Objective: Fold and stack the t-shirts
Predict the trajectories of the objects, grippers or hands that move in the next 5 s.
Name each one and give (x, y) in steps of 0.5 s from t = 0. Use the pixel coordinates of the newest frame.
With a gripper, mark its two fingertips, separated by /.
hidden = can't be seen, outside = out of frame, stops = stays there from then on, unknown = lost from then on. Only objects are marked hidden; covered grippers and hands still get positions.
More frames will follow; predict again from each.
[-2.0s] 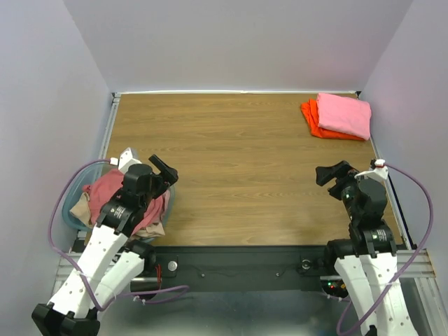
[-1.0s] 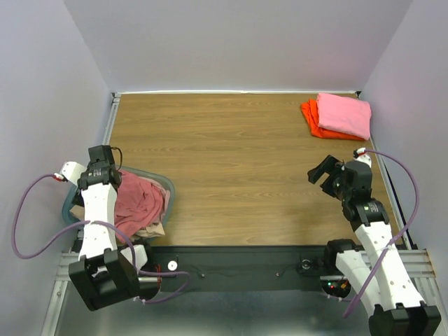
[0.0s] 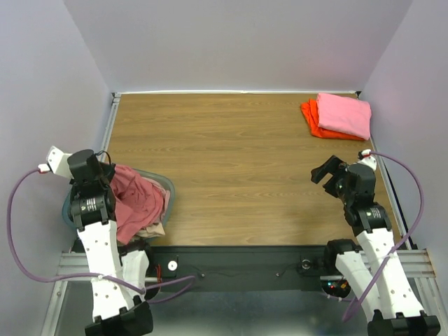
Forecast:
coral red t-shirt: (131, 197) (144, 147) (271, 106) (262, 169) (258, 171) (258, 171) (258, 171) (258, 171) (258, 169) (272, 152) (293, 136)
robot's left gripper: (106, 164)/(106, 164) (148, 86)/(148, 86) (229, 68)/(230, 67) (173, 133)/(195, 121) (198, 133)/(221, 129) (245, 118)/(262, 128) (252, 131)/(255, 133) (253, 133)/(254, 133) (254, 125)/(254, 125) (255, 103)/(255, 103) (234, 87)/(234, 87)
robot's right gripper: (313, 170)/(333, 182) (314, 169)/(333, 182) (320, 169)/(339, 182) (328, 171)/(349, 185) (314, 175)/(333, 190) (308, 169)/(326, 183) (306, 168)/(323, 180) (303, 163)/(314, 170) (308, 161)/(308, 161) (327, 110)/(327, 110) (399, 85)/(399, 85)

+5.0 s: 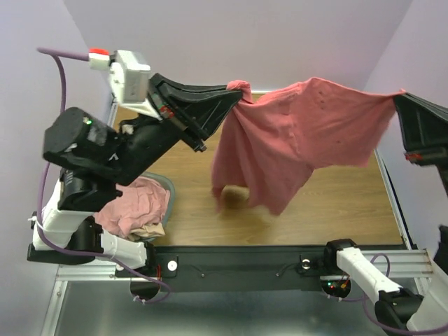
coral red t-shirt: (293, 136) (255, 181) (243, 195) (244, 193) (243, 192) (248, 158) (246, 155) (256, 150) stops
robot's left gripper: (234, 87)/(234, 87) (219, 54)/(220, 54) (226, 100)/(247, 105) (215, 126)/(239, 126) (209, 180)/(231, 178) (223, 118)/(242, 117) (226, 103)/(247, 103) (212, 160)/(234, 159) (197, 200)/(218, 190) (192, 208)/(208, 198) (199, 198)/(199, 198)
robot's right gripper: (399, 85)/(399, 85) (354, 68)/(354, 68) (303, 103)/(317, 109) (292, 121)/(313, 128) (270, 150)/(290, 155) (269, 173)/(289, 180) (274, 159)/(294, 168) (289, 146)/(307, 157) (293, 152)/(311, 163) (303, 150)/(322, 162) (311, 166)/(331, 180)

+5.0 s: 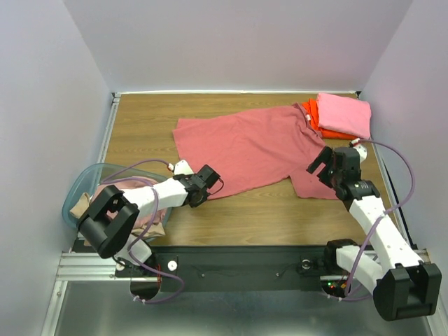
coral red t-shirt: (256, 150) (256, 150) (259, 148) (265, 140) (271, 133) (277, 146) (284, 181) (266, 187) (257, 186) (256, 188) (256, 197)
robot's left gripper: (199, 198)/(199, 198) (195, 193)/(195, 193) (196, 189)/(196, 189) (195, 174)/(195, 174) (176, 119)/(176, 119) (116, 110)/(116, 110) (129, 109)/(129, 109) (180, 122)/(180, 122) (190, 119)/(190, 119) (186, 129)/(186, 129) (181, 145)/(181, 145)
robot's right gripper: (311, 166)/(331, 180) (332, 185)/(347, 204) (326, 193)/(338, 206) (322, 177)/(322, 177) (377, 87)/(377, 87) outside outside (337, 103)/(337, 103) (315, 109)/(315, 109) (322, 129)/(322, 129) (323, 165)/(323, 165)

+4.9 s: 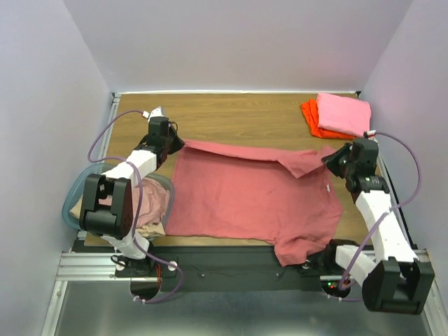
coral red t-shirt: (256, 196) (256, 197) (256, 198) (256, 198) (255, 197) (255, 197) (254, 198) (253, 199) (253, 189) (256, 171) (256, 169)
robot's left gripper: (182, 142)/(182, 142) (179, 154)/(182, 152) (175, 140)/(191, 131) (192, 151)/(207, 143) (188, 151)/(203, 144) (183, 153)/(197, 144) (177, 156)/(192, 147) (175, 157)/(190, 148) (175, 150)/(189, 141) (180, 130)/(194, 122) (176, 124)/(191, 116)
robot's right gripper: (324, 159)/(324, 159) (316, 184)/(323, 192) (316, 167)/(332, 183) (321, 164)/(337, 175) (324, 165)/(328, 168) (330, 168)/(334, 171) (331, 157)/(347, 170) (291, 147)/(310, 156) (289, 137)/(308, 146) (289, 117)/(307, 124) (288, 110)/(307, 117)

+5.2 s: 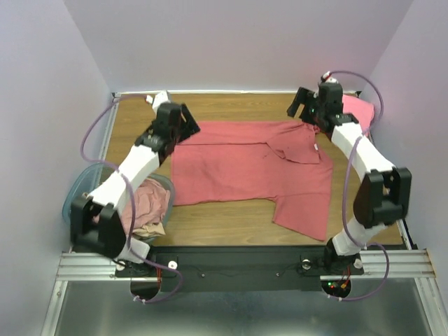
translucent blue basket: (118, 202) (117, 202) (116, 197) (114, 190) (120, 190) (120, 190) (120, 187) (119, 171) (127, 163) stops
crumpled pale pink t-shirt: (130, 205) (129, 205) (127, 198) (125, 188) (130, 190) (130, 190) (129, 186) (125, 168) (134, 160) stops
crumpled beige t-shirt: (118, 215) (117, 215) (118, 209) (119, 201) (124, 203) (124, 203) (124, 199) (127, 181) (135, 170) stops
robot's left gripper: (180, 135)/(197, 126) (193, 206)/(209, 196) (177, 203)/(191, 187) (172, 174)/(186, 159) (161, 153)/(177, 140) (181, 207)/(199, 197) (180, 220)/(199, 207) (175, 172)/(193, 159) (167, 136)/(185, 124) (178, 170)/(198, 157) (167, 217)/(184, 201)
robot's right gripper: (287, 111)/(307, 118) (292, 168)/(311, 179) (291, 172)/(309, 182) (291, 174)/(309, 184) (291, 176)/(310, 186) (292, 176)/(310, 186) (292, 182)/(311, 192) (293, 182)/(312, 192) (293, 182)/(312, 191) (292, 184)/(311, 194) (293, 186)/(311, 197)

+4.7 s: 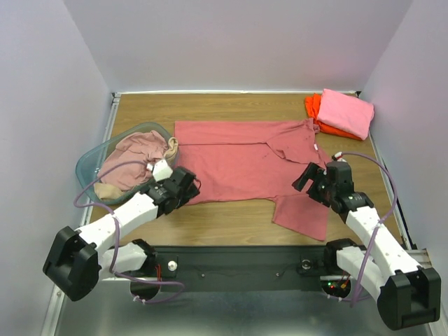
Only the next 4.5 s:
robot's left gripper: (173, 204)/(193, 190) (169, 214)/(179, 204) (169, 207)/(174, 200) (168, 204)/(175, 195) (166, 205)/(174, 196) (175, 198)/(175, 198) stops
robot's right gripper: (293, 184)/(312, 194) (293, 185)/(311, 197) (293, 188)/(310, 200) (293, 190)/(311, 202) (293, 190)/(311, 202) (299, 192)/(316, 207) (316, 199)/(332, 219) (315, 209)/(329, 225) (308, 217)/(320, 230) (309, 213)/(314, 219)

